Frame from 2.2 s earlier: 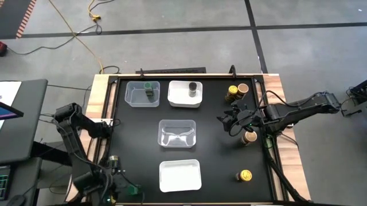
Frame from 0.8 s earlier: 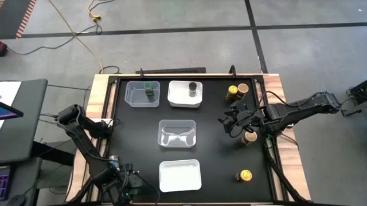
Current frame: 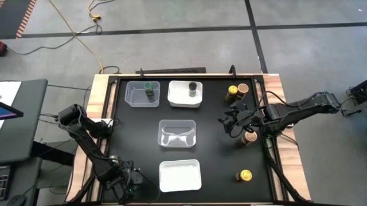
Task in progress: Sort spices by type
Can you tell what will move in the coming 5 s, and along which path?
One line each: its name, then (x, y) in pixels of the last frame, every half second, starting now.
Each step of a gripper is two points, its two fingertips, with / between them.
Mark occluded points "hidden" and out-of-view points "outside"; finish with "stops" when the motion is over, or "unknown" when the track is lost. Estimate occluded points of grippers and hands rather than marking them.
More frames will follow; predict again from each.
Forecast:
robot's left gripper: (134, 180)/(133, 192) (139, 177)/(139, 185) (140, 140)/(140, 148) (132, 102)/(132, 109) (136, 93)/(135, 99) (139, 88)/(139, 94) stops
robot's right gripper: (217, 120)/(224, 113) (217, 120)/(224, 113) (217, 120)/(224, 113) (216, 116)/(223, 110) (215, 111)/(222, 106) stops

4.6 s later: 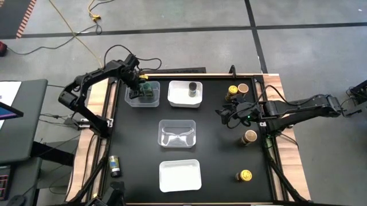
robot's left gripper: (140, 87)/(141, 92) (140, 87)/(141, 92) (140, 85)/(141, 93) (136, 83)/(138, 90) (134, 82)/(138, 90) (137, 95)/(141, 103) stops
robot's right gripper: (214, 111)/(222, 106) (214, 111)/(222, 106) (214, 111)/(222, 106) (214, 111)/(222, 106) (216, 102)/(224, 98) (226, 81)/(236, 76) (226, 89)/(233, 80) (230, 91)/(237, 83) (243, 93)/(252, 87) (243, 99)/(253, 93) (239, 87)/(251, 87)

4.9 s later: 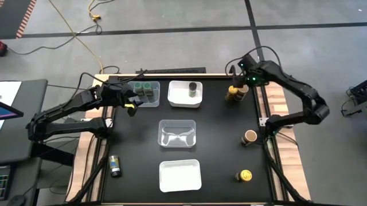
spice jar with tan lid: (241, 92) (241, 92) (241, 92) (241, 92) (241, 92) (242, 90) (243, 88) (245, 86) (234, 84) (205, 97) (189, 111)
robot's right gripper: (238, 86)/(250, 86) (237, 85)/(248, 88) (237, 84)/(248, 89) (236, 83)/(248, 89) (237, 83)/(249, 90) (235, 88)/(247, 94) (237, 90)/(246, 94) (239, 84)/(250, 87) (240, 81)/(248, 84) (204, 101)/(211, 101) (174, 117)/(184, 115)

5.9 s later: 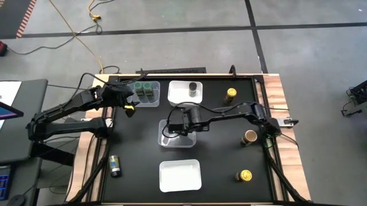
robot's left gripper: (135, 94)/(140, 102) (135, 94)/(140, 102) (135, 94)/(140, 102) (134, 95)/(139, 103) (134, 95)/(139, 103) (134, 95)/(139, 103) (137, 100)/(141, 107) (138, 116)/(143, 124) (136, 137)/(134, 147) (127, 150)/(120, 159) (120, 161)/(109, 167)
robot's right gripper: (181, 127)/(193, 127) (181, 128)/(192, 128) (181, 129)/(193, 129) (180, 129)/(193, 129) (180, 128)/(193, 128) (180, 124)/(196, 124) (183, 129)/(198, 123) (192, 137)/(205, 127) (222, 128)/(235, 121) (225, 129)/(238, 124) (223, 129)/(237, 126)

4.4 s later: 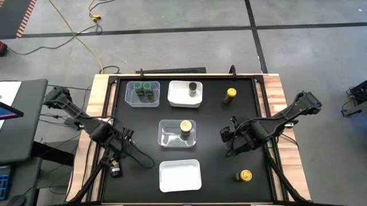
black-capped spice jar with blue label: (115, 166) (115, 166) hidden hidden hidden hidden (128, 125) (136, 111) (144, 106) (148, 105) (159, 106)
robot's left gripper: (129, 147)/(123, 157) (120, 160)/(110, 167) (120, 169)/(110, 175) (119, 165)/(110, 171) (122, 165)/(116, 170) (134, 153)/(131, 161) (137, 119)/(138, 128) (144, 106)/(146, 115) (149, 100)/(150, 108) (154, 99)/(155, 108) (165, 99)/(167, 108)
robot's right gripper: (225, 128)/(239, 124) (223, 129)/(237, 126) (224, 129)/(238, 125) (224, 129)/(237, 125) (223, 129)/(237, 125) (223, 130)/(236, 125) (219, 133)/(232, 127) (218, 129)/(231, 124) (216, 125)/(229, 122) (214, 125)/(227, 122) (207, 118)/(219, 114)

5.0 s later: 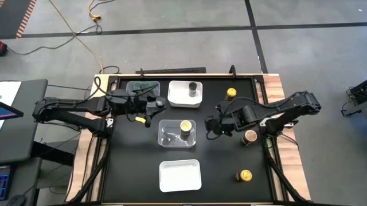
black-capped spice jar with blue label: (159, 106) (165, 102) (170, 102) (175, 101) (179, 101) (179, 101) (179, 101) (194, 95) (211, 87) (219, 93) (219, 107)
robot's left gripper: (165, 99)/(167, 108) (169, 96)/(171, 104) (169, 95)/(171, 103) (175, 93)/(178, 101) (183, 94)/(186, 101) (183, 94)/(186, 101) (183, 93)/(186, 101) stops
robot's right gripper: (207, 118)/(219, 114) (210, 105)/(220, 96) (204, 108)/(207, 99) (192, 110)/(193, 100) (185, 115)/(184, 101) (177, 112)/(178, 100) (178, 109)/(178, 102) (179, 110)/(179, 103) (202, 98)/(204, 91) (218, 101)/(218, 95) (221, 120)/(214, 115)

